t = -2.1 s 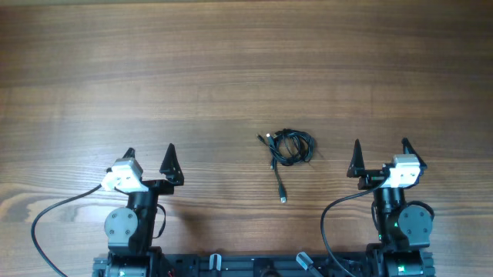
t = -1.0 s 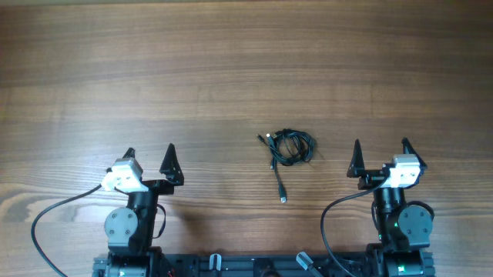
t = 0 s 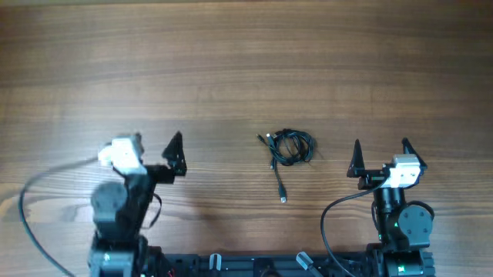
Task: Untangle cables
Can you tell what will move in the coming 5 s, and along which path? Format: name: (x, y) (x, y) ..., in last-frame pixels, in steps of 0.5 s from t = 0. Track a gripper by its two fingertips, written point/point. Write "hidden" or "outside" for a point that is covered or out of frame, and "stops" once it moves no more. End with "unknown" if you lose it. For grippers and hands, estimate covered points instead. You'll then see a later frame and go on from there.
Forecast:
tangled black cable bundle: (290, 151) (290, 151) (290, 151) (290, 151) (290, 151) (291, 151) (288, 131) (257, 86) (268, 87) (281, 87) (295, 86)
robot's left gripper: (141, 135)/(179, 134) (186, 99)/(221, 112) (261, 117)/(281, 152) (278, 137)/(294, 171) (288, 146)/(301, 178) (297, 163)/(300, 172) (303, 127)/(303, 127) (255, 92)/(255, 93) (256, 94)/(256, 94) (276, 100)/(276, 100) (290, 106)/(290, 106)
robot's right gripper: (358, 140)/(402, 139) (358, 140)/(402, 139) (358, 140)/(402, 139) (358, 140)/(402, 139) (358, 140)/(402, 139) (358, 140)/(402, 139) (358, 140)/(402, 139) (358, 140)/(402, 139) (350, 141)/(395, 135) (344, 144)/(385, 133) (337, 111)/(371, 108)

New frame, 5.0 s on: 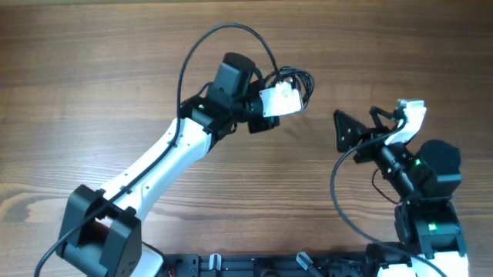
tangled black cable bundle: (295, 86) (302, 91) (309, 96) (323, 93) (320, 75) (316, 73) (313, 73) (312, 75) (310, 79) (308, 83) (296, 96)
robot's left gripper: (290, 106)/(290, 106) (293, 125)/(293, 125) (305, 113)/(305, 114) (298, 76)/(305, 120) (291, 103)/(319, 116) (284, 107)/(309, 90) (284, 94)/(302, 77) (283, 96)/(294, 83) (300, 92)/(300, 92) (290, 83)/(291, 84) (283, 80)/(284, 80)
robot's right gripper: (337, 111)/(371, 108) (327, 109)/(354, 108) (320, 106)/(325, 105) (334, 101)/(334, 101) (331, 86)/(332, 86) (328, 80)/(329, 80) (321, 89)/(322, 88) (323, 86)/(323, 85) (322, 86)/(323, 86) (313, 98)/(328, 83) (312, 105)/(324, 93)

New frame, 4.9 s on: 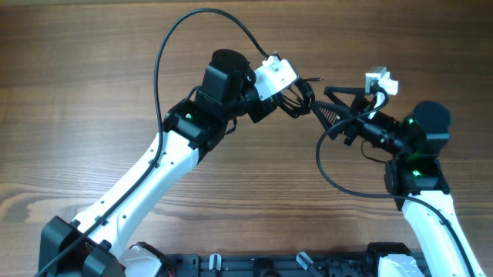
tangled black cable bundle: (296, 96) (297, 98) (304, 106) (308, 108) (311, 99) (298, 91) (295, 79) (301, 80) (291, 69) (303, 84) (318, 96)
robot's left gripper: (283, 80)/(283, 81) (285, 81)/(285, 81) (301, 86)/(301, 86) (309, 92)/(309, 92) (311, 93)/(311, 93) (293, 76)/(293, 76) (283, 63)/(283, 63) (289, 65)/(289, 65) (272, 53)/(273, 53) (296, 70)/(297, 71) (287, 58)/(312, 84)
robot's right gripper: (312, 103)/(326, 90) (320, 95)/(335, 90) (309, 112)/(320, 98) (308, 114)/(316, 98) (320, 98)/(325, 95) (326, 91)/(341, 90) (313, 102)/(326, 91) (324, 94)/(324, 94) (322, 94)/(333, 91) (313, 100)/(327, 87) (317, 98)/(317, 97)

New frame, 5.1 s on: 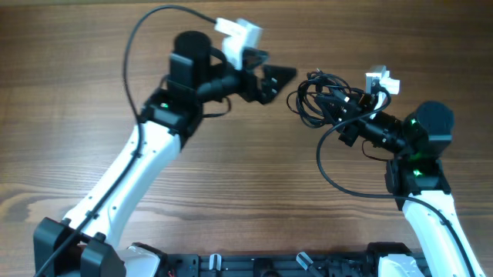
tangled black cable bundle: (320, 98) (316, 104) (315, 107) (317, 108) (321, 109) (318, 108) (312, 109) (307, 110) (310, 112) stops
robot's left gripper: (272, 57)/(299, 75) (272, 87)/(290, 106) (263, 81)/(280, 100) (278, 90)/(296, 111) (281, 87)/(305, 109) (266, 88)/(302, 100) (268, 83)/(281, 89) (229, 69)/(270, 82) (253, 79)/(284, 102) (247, 86)/(273, 101) (262, 94)/(288, 112)
robot's right gripper: (317, 97)/(318, 96) (313, 105)/(314, 104) (314, 108)/(315, 107) (314, 110)/(314, 109) (314, 112)/(315, 111) (315, 111)/(315, 109) (313, 111)/(313, 110) stops

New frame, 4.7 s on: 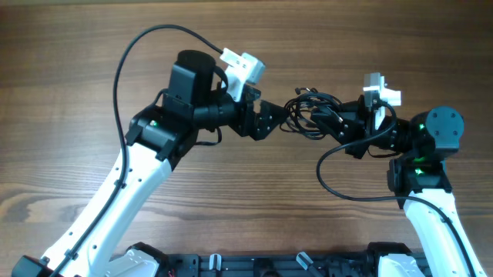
tangled black cable bundle: (310, 112) (312, 112) (312, 113) (312, 112) (313, 108) (315, 105) (315, 105) (314, 107) (312, 104) stops
robot's left gripper: (261, 94)/(288, 114) (266, 91)/(288, 107) (257, 86)/(284, 98) (232, 83)/(273, 89) (247, 79)/(284, 98) (263, 89)/(292, 121) (284, 104)/(299, 147) (292, 115)/(295, 124) (269, 87)/(269, 87) (262, 82)/(262, 82) (259, 76)/(261, 66)
robot's right gripper: (312, 114)/(313, 113) (312, 115)/(313, 113) (312, 115)/(312, 114) (312, 116)/(312, 114) (312, 114)/(313, 112) (315, 104)/(316, 103) (316, 103)/(316, 102) (314, 107)/(315, 106) stops

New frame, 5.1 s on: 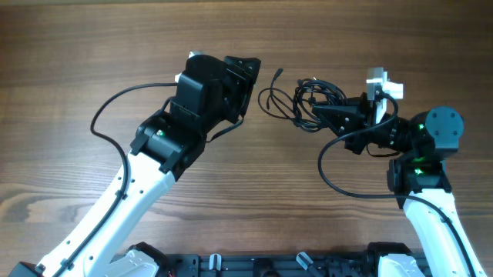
robot's left gripper: (252, 81)/(259, 61) (232, 61)/(270, 52) (259, 77)/(288, 113) (276, 73)/(285, 120) (291, 91)/(295, 127) (292, 102)/(293, 112) (290, 99)/(291, 110) (286, 96)/(289, 117) (287, 102)/(288, 112) (281, 92)/(281, 92) (261, 64)/(261, 64)

